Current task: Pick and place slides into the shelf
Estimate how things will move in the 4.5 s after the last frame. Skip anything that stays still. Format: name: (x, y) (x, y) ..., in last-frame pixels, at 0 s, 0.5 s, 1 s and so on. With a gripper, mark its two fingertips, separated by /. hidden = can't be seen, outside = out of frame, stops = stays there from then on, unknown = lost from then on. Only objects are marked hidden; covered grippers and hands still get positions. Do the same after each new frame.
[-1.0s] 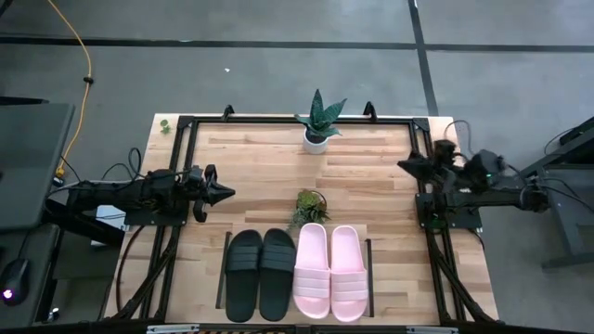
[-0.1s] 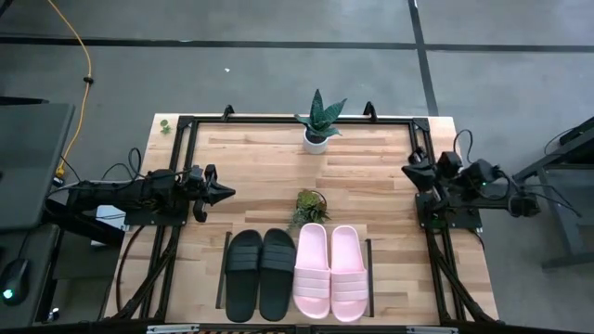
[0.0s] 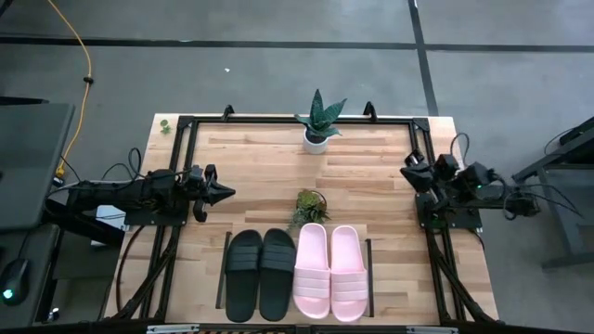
robot's right gripper: (400, 170)/(400, 170) (387, 178)/(387, 178) (376, 185)/(376, 185) (372, 189)/(372, 189) stops

